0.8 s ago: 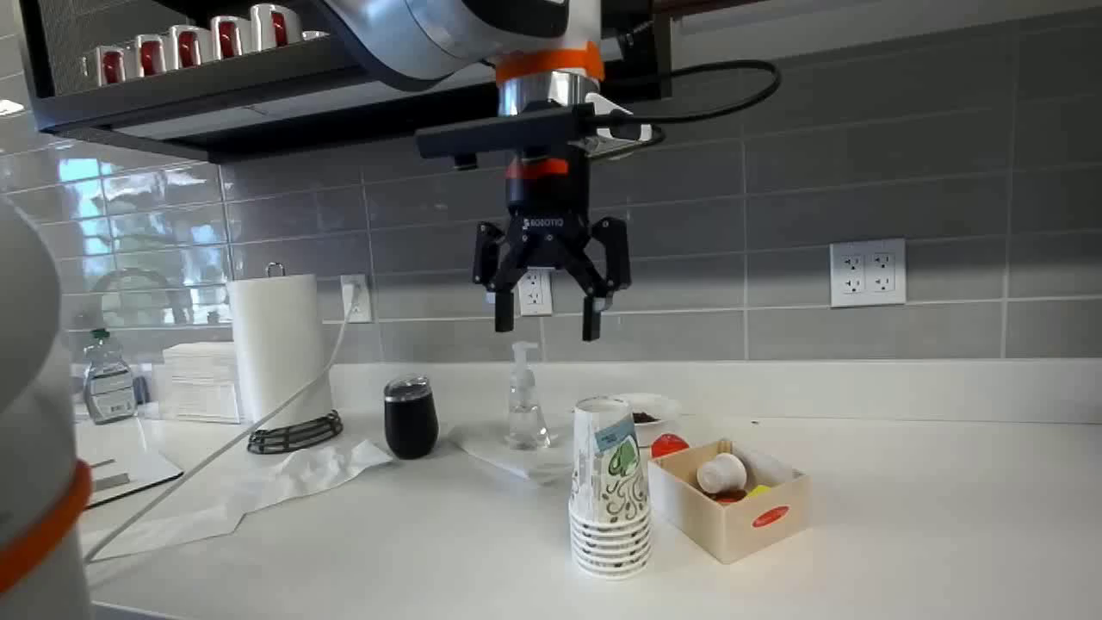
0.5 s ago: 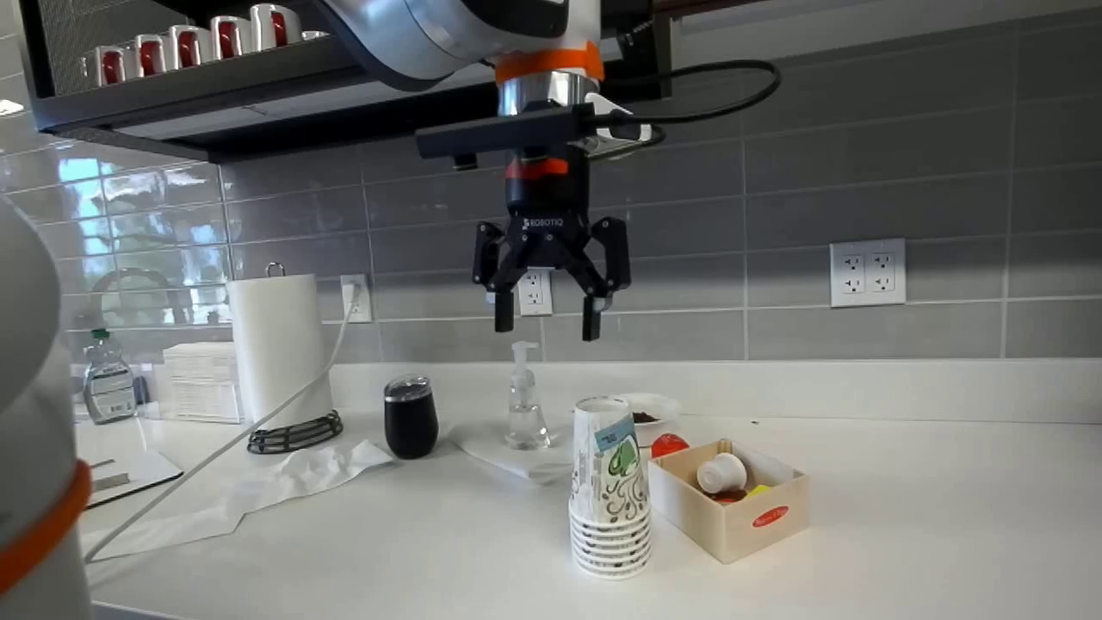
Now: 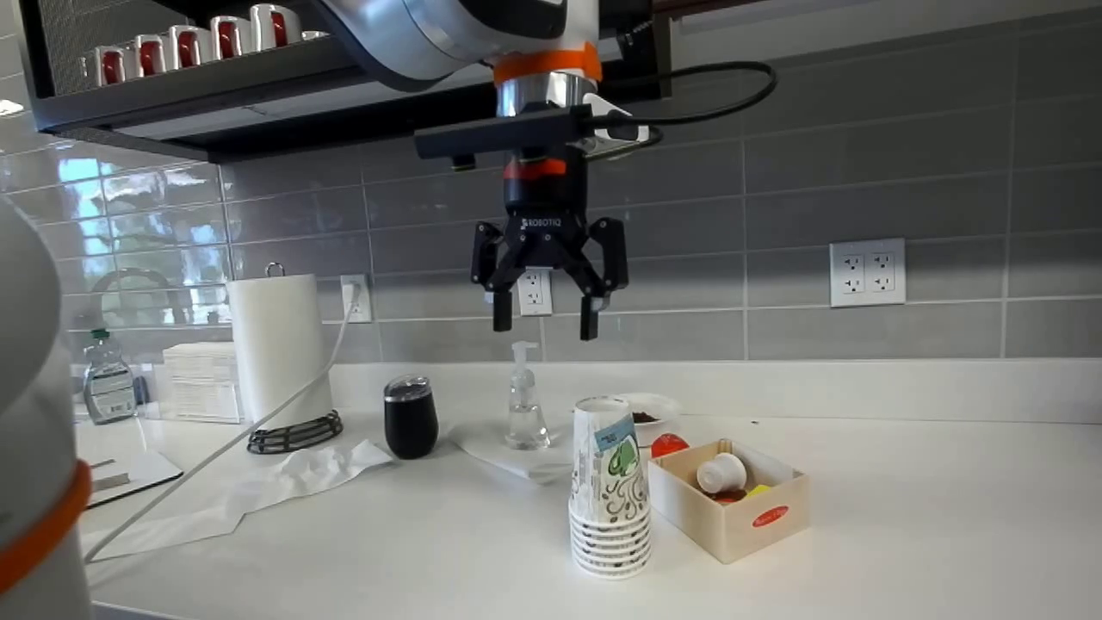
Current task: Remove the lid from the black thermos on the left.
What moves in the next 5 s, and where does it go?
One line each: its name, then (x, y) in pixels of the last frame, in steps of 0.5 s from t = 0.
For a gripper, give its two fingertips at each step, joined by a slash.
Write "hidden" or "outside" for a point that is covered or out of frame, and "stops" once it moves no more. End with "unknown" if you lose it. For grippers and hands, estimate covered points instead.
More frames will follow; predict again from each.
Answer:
gripper: (586, 337)/(506, 330) (542, 328)/(473, 325) (474, 337)/(418, 338) (445, 358)/(396, 357) (419, 365)/(372, 364) (412, 378)/(367, 377) (419, 384)/(374, 383) (420, 386)/(376, 386) (424, 387)/(380, 387) (432, 385)/(388, 386) (434, 388)/(391, 389)

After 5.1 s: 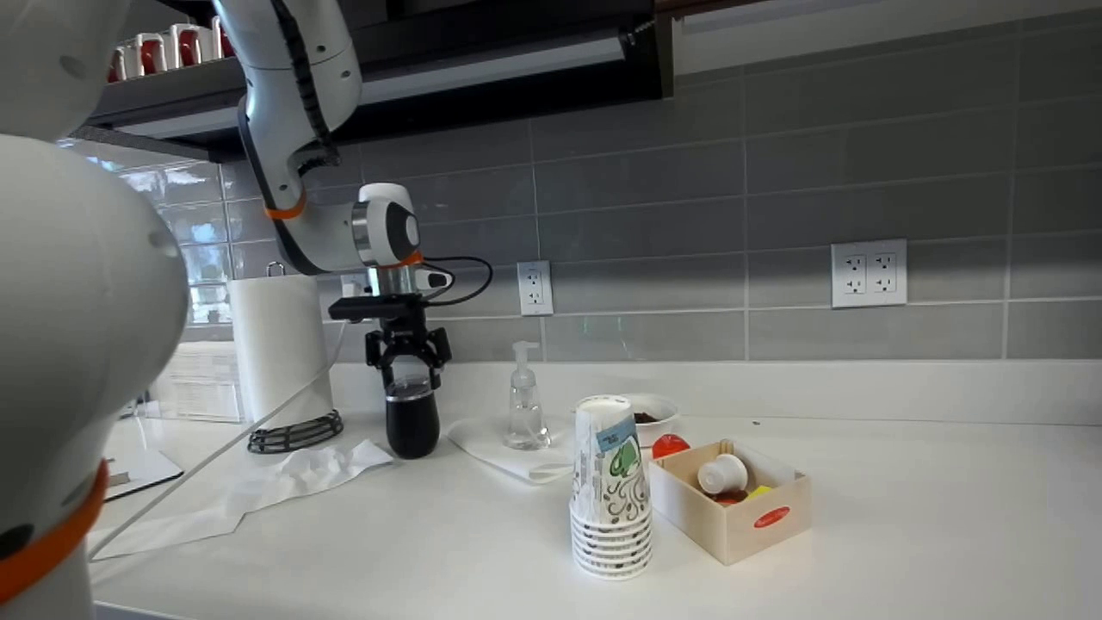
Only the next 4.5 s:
clear plastic thermos lid: (406, 386) (406, 386) (405, 385) (402, 380) (398, 371) (402, 372) (421, 397) (438, 429) (448, 452) (451, 462)
gripper: (434, 389)/(391, 390) (432, 388)/(392, 389) (430, 387)/(390, 389) (425, 381)/(385, 383) (423, 369)/(382, 372) (425, 375)/(384, 378) (450, 396)/(411, 396) (466, 433)/(427, 431) (474, 452)/(434, 448) (478, 455)/(434, 451)

